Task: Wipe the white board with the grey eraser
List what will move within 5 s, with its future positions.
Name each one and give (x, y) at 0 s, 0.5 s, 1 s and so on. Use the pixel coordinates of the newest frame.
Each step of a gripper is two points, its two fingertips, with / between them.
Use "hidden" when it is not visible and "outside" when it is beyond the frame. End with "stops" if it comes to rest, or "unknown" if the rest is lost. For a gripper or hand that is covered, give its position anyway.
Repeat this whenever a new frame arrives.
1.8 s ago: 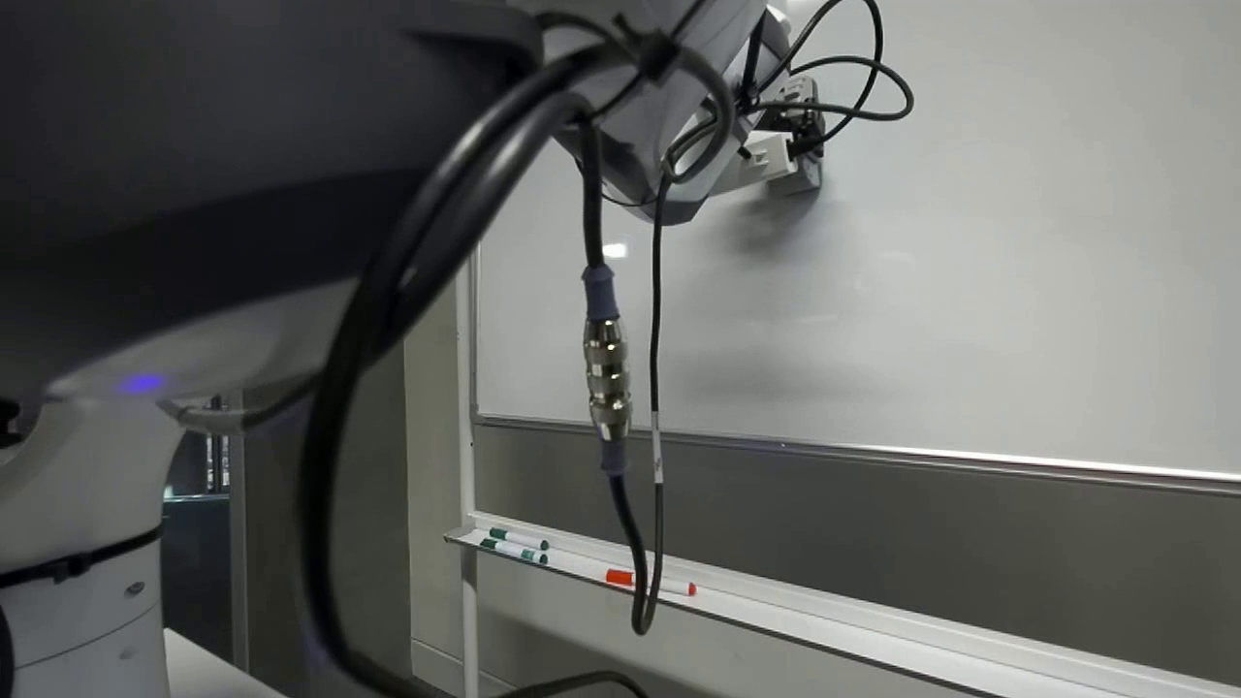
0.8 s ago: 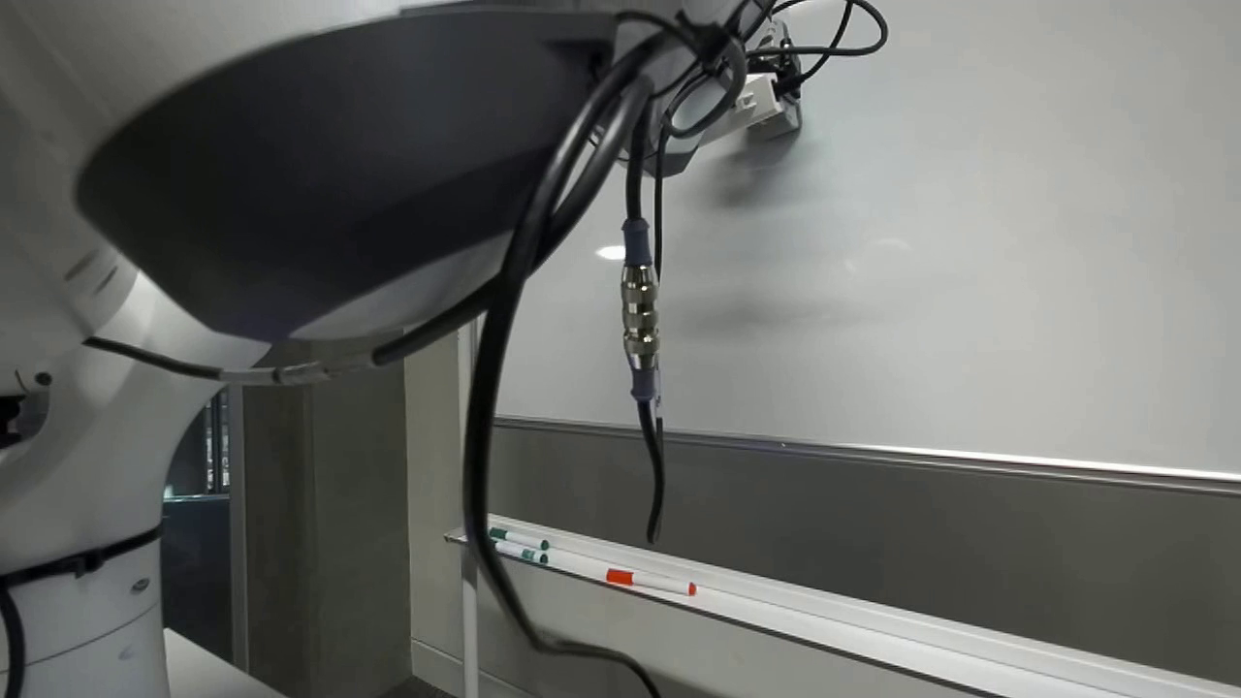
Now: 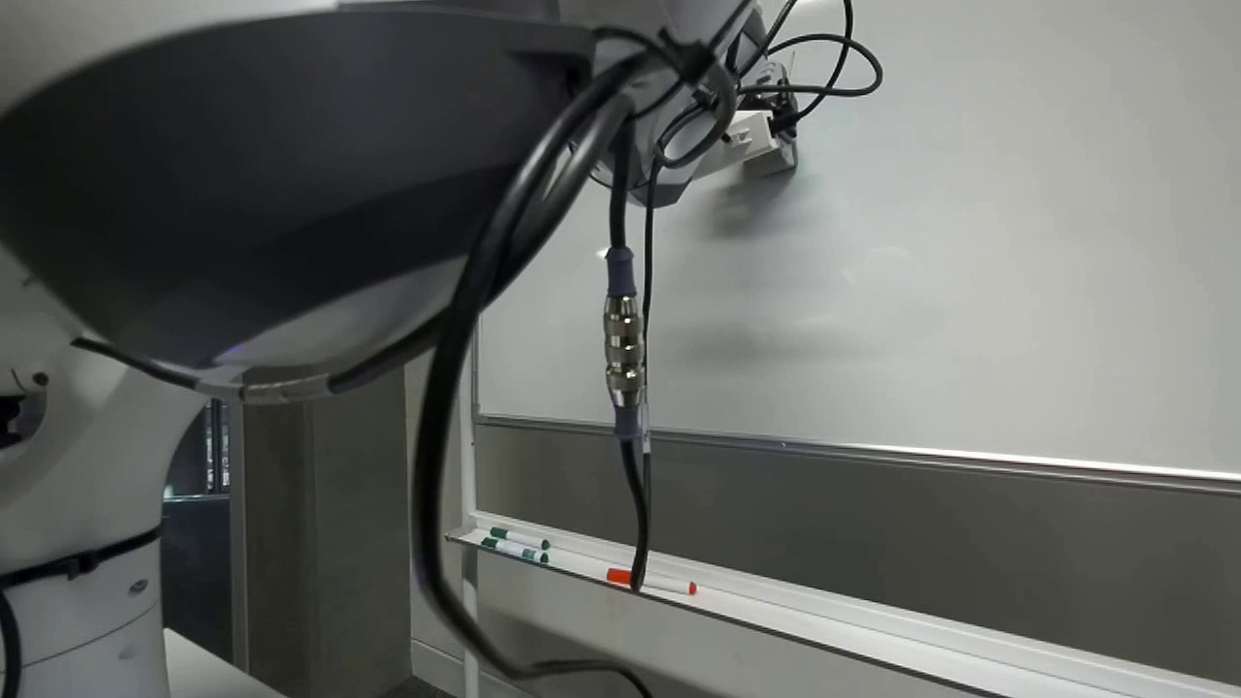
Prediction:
grey eraser: (770, 118) (771, 114) (777, 78) (781, 48) (798, 83) (816, 132) (818, 169) (813, 167) (788, 141) (782, 99) (783, 52)
gripper: (787, 139)/(748, 154) (791, 135)/(751, 149) (798, 96)/(759, 113) (804, 55)/(765, 75) (812, 71)/(771, 89) (838, 162)/(795, 174) (838, 192)/(794, 202) (832, 187)/(790, 200) (806, 158)/(766, 174) (797, 123)/(759, 140) (806, 66)/(768, 87)

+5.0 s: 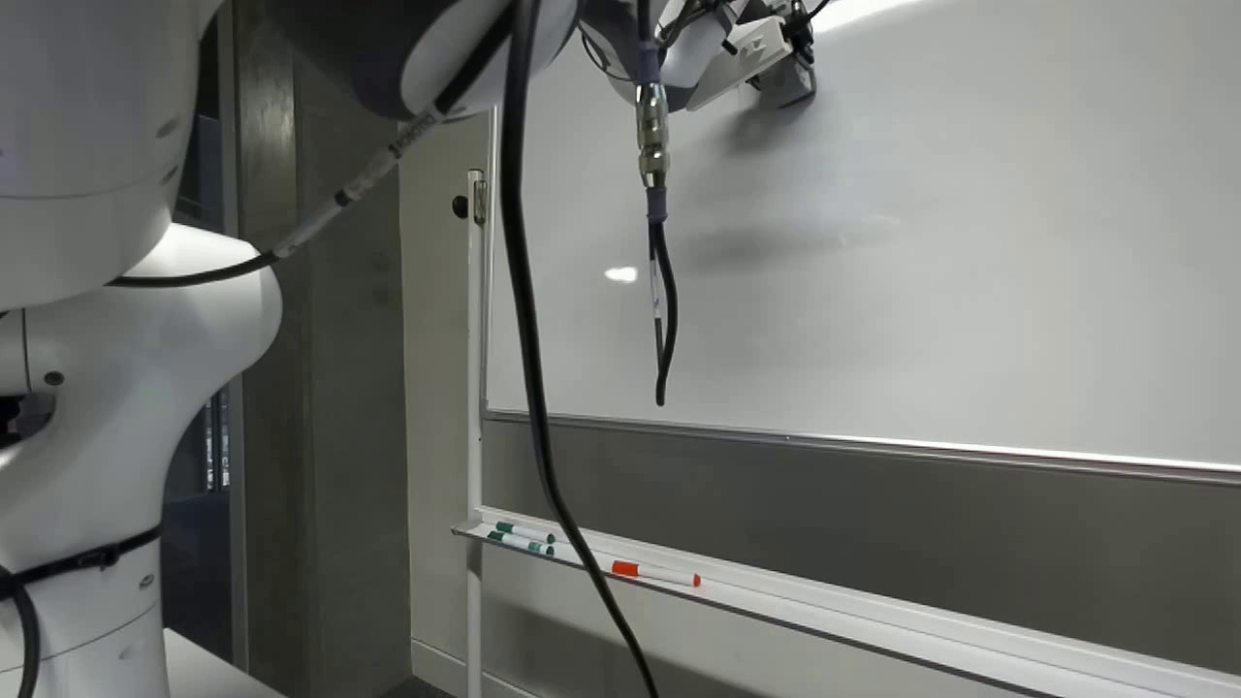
grey eraser: (783, 52) (790, 25) (792, 29) (795, 65) (779, 119) (711, 163) (643, 177) (655, 146) (728, 102) (797, 60) (796, 61)
gripper: (806, 66)/(768, 87) (811, 24)/(773, 46) (813, 30)/(774, 51) (816, 88)/(776, 105) (799, 143)/(758, 157) (724, 190)/(687, 200) (654, 206)/(621, 214) (667, 165)/(633, 175) (734, 111)/(698, 126) (825, 70)/(782, 90) (822, 70)/(781, 92)

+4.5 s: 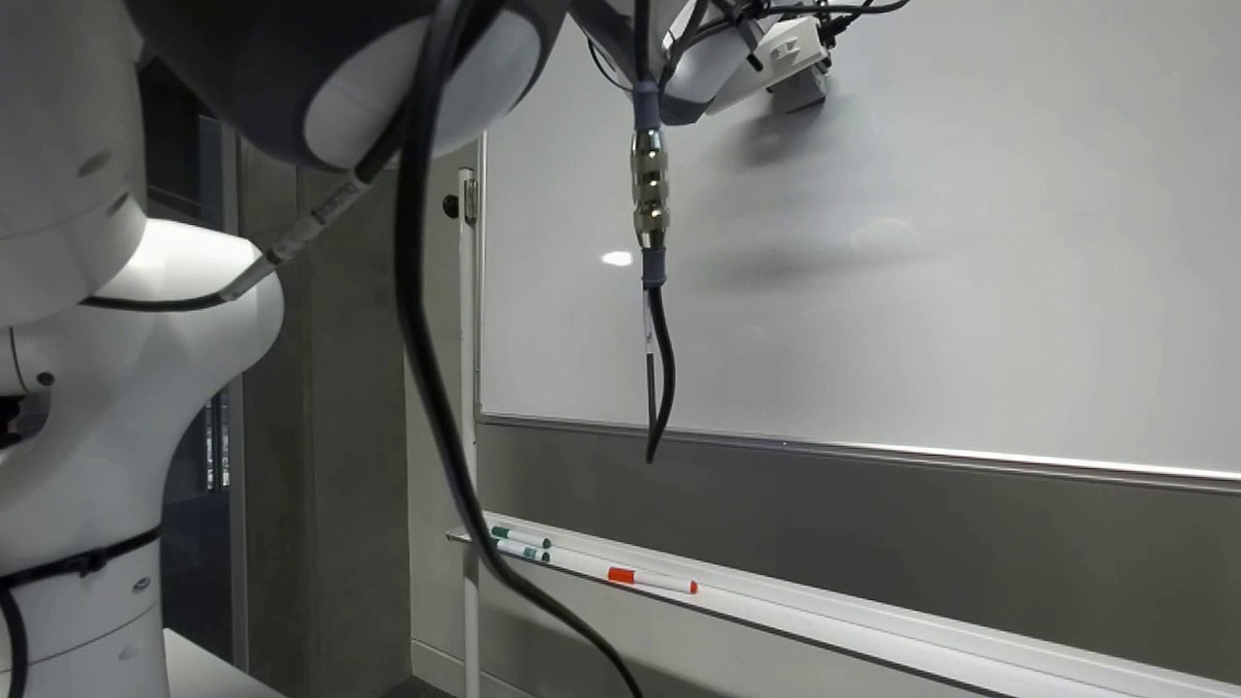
grey eraser: (797, 60) (796, 61) (777, 81) (733, 128) (689, 175) (677, 188) (701, 163) (725, 138) (762, 152) (781, 187) (752, 197)
gripper: (822, 71)/(780, 91) (823, 70)/(781, 91) (808, 80)/(767, 101) (748, 124)/(712, 142) (693, 192)/(659, 205) (683, 217)/(649, 227) (705, 175)/(669, 184) (751, 135)/(714, 149) (788, 160)/(748, 176) (813, 210)/(770, 224) (790, 214)/(749, 222)

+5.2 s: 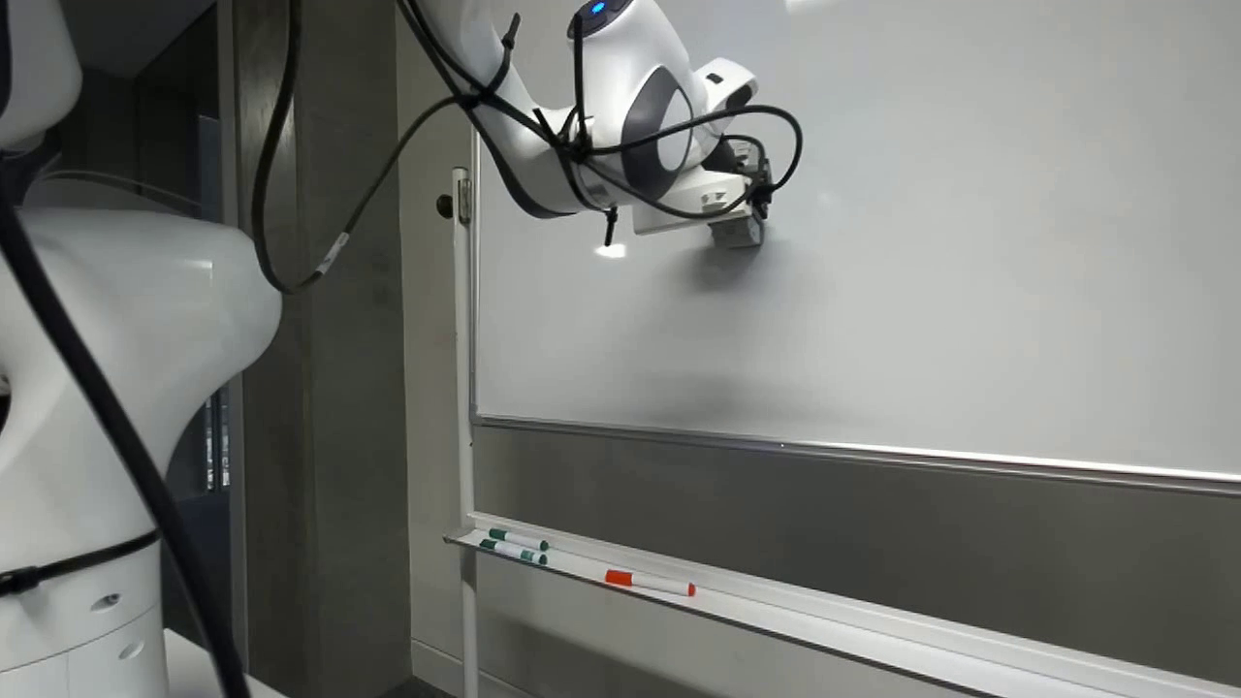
grey eraser: (735, 198) (709, 226) (682, 254) (660, 343) (619, 423) (589, 448) (593, 432) (601, 412) (627, 320) (646, 258) (656, 221)
gripper: (759, 218)/(719, 224) (715, 239)/(677, 245) (706, 273)/(665, 279) (687, 359)/(643, 362) (650, 436)/(604, 435) (604, 478)/(560, 471) (610, 457)/(569, 455) (620, 436)/(580, 437) (647, 338)/(611, 342) (667, 279)/(632, 285) (681, 242)/(646, 249)

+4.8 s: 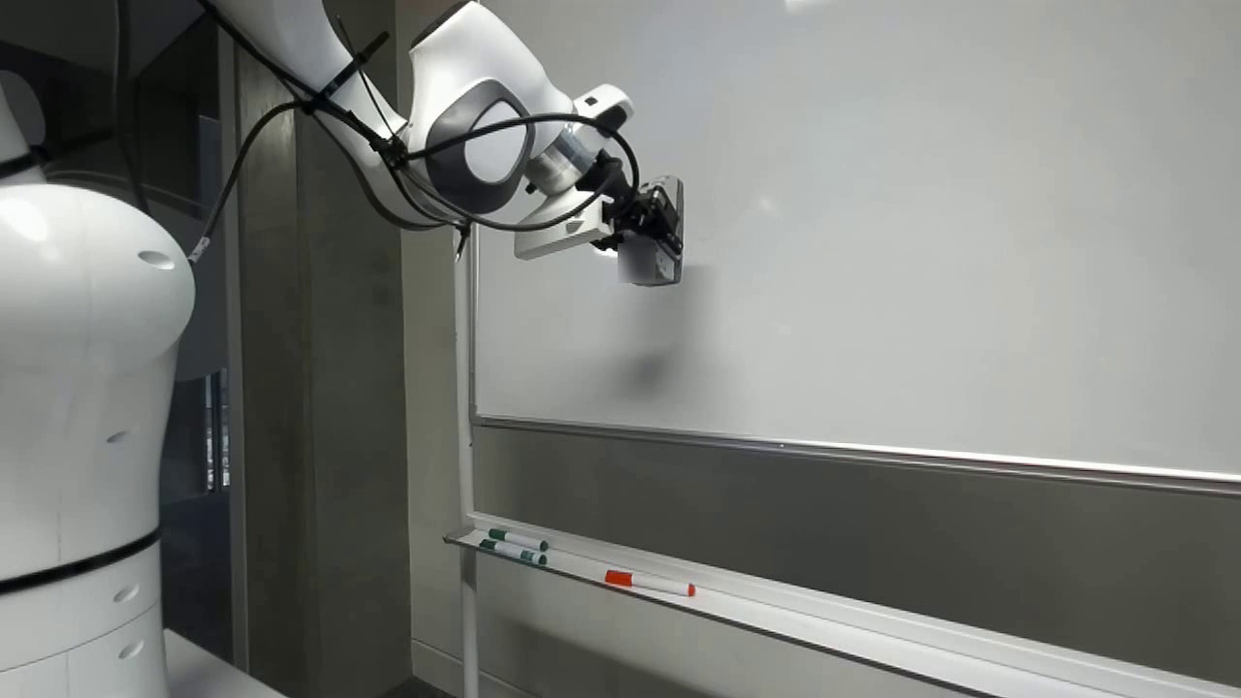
grey eraser: (654, 231) (661, 207) (659, 204) (656, 203) (655, 202) (659, 202) (659, 202) (659, 223) (658, 248) (650, 305) (634, 386)
gripper: (677, 253)/(642, 261) (684, 233)/(649, 240) (684, 214)/(649, 222) (676, 225)/(641, 231) (678, 226)/(643, 232) (682, 226)/(647, 232) (682, 226)/(647, 232) (682, 226)/(647, 232) (682, 231)/(646, 236) (681, 328)/(643, 328) (645, 416)/(607, 411)

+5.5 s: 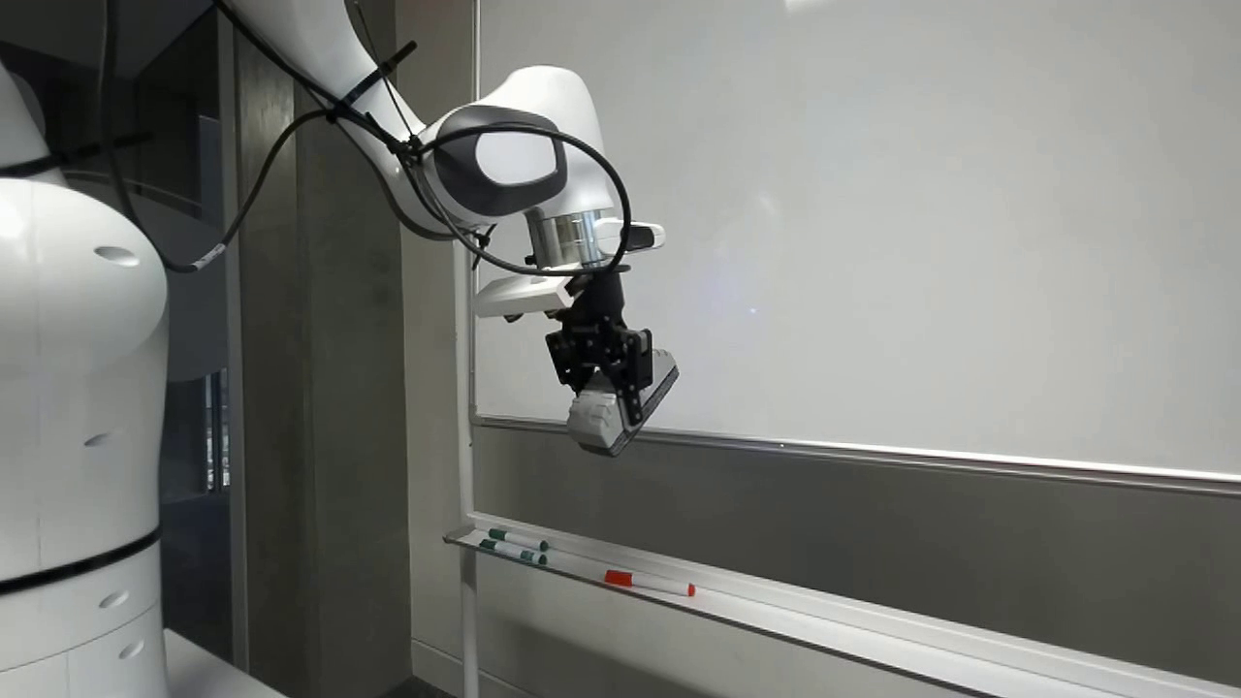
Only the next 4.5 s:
grey eraser: (622, 403) (622, 403) (622, 403) (628, 439) (642, 507) (663, 540) (682, 558) (703, 566) (724, 573) (718, 587)
gripper: (634, 427)/(596, 421) (634, 427)/(596, 421) (635, 427)/(597, 421) (637, 460)/(599, 452) (646, 544)/(610, 529) (672, 564)/(637, 550) (696, 589)/(660, 576) (745, 600)/(705, 589) (753, 590)/(712, 582) (739, 608)/(698, 598)

